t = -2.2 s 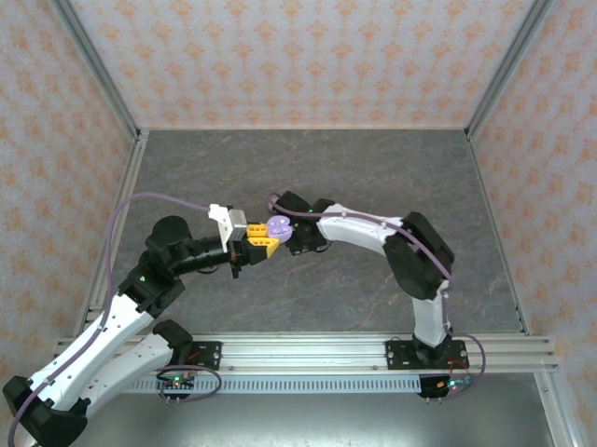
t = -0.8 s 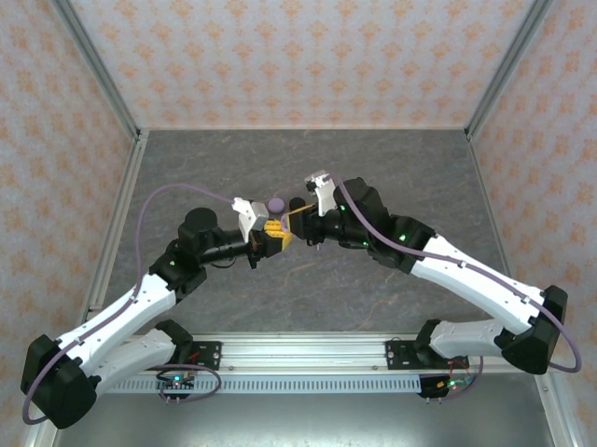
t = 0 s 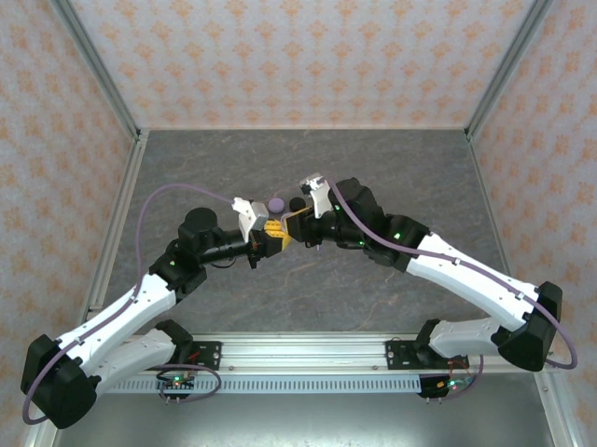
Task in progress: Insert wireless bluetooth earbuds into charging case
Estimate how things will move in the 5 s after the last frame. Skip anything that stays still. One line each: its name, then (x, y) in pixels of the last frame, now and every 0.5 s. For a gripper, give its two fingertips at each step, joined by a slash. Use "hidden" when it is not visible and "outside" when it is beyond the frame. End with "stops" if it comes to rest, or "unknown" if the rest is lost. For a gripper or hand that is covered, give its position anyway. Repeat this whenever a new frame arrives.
robot's right gripper: (283, 226)/(287, 222) (283, 219)/(294, 208) (325, 203)/(341, 199) (318, 238)/(331, 235) (311, 242)/(320, 240) (309, 245)/(316, 243) (310, 245)/(315, 244) (314, 214)/(320, 213) (312, 200)/(317, 198) (288, 210)/(293, 207) (285, 212)/(290, 210)

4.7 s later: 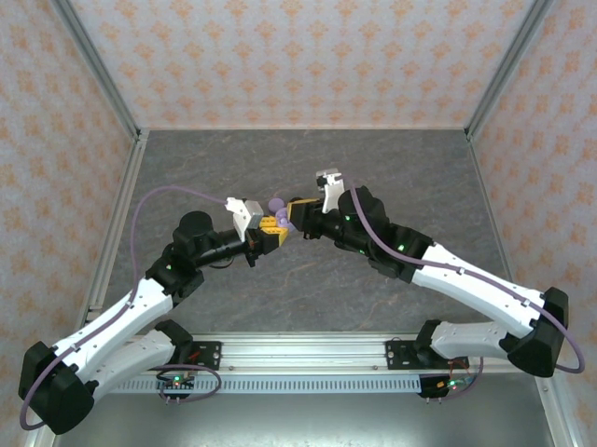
purple round charging case: (286, 220) (286, 220) (286, 220) (286, 220) (286, 220) (287, 221) (287, 221) (289, 223) (296, 223) (300, 225) (298, 232)
robot's left gripper: (285, 227)/(287, 230) (285, 227)/(287, 230) (286, 227)/(288, 231) (286, 227)/(288, 231) (286, 227)/(288, 231) (287, 228)/(289, 232) (288, 228)/(290, 232) (289, 229)/(291, 233) (292, 229)/(294, 233) (299, 223)/(302, 224) (300, 233)/(303, 233)
robot's right gripper: (286, 211)/(290, 208) (286, 214)/(290, 211) (284, 216)/(289, 213) (282, 219)/(291, 213) (297, 205)/(315, 193) (285, 229)/(293, 218) (283, 228)/(290, 218) (290, 227)/(295, 214) (300, 221)/(313, 206) (344, 209)/(371, 205) (349, 212)/(378, 208)

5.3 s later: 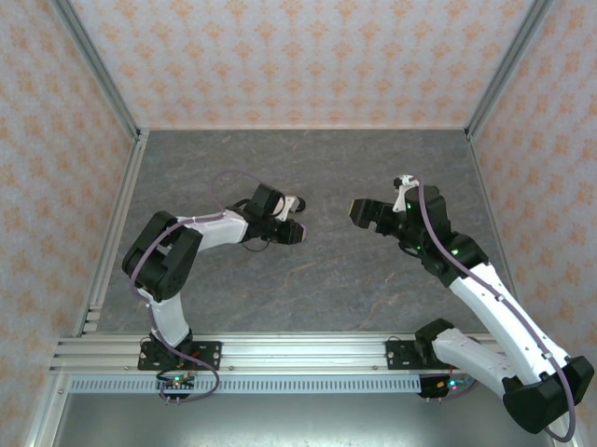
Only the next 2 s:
robot's left gripper: (298, 234)/(304, 235) (283, 222)/(298, 225) (217, 193)/(249, 196) (187, 203)/(221, 203) (184, 210)/(216, 210)
robot's right gripper: (350, 211)/(380, 207) (359, 208)/(392, 203) (393, 204)/(431, 202) (397, 213)/(431, 212) (402, 205)/(434, 206)

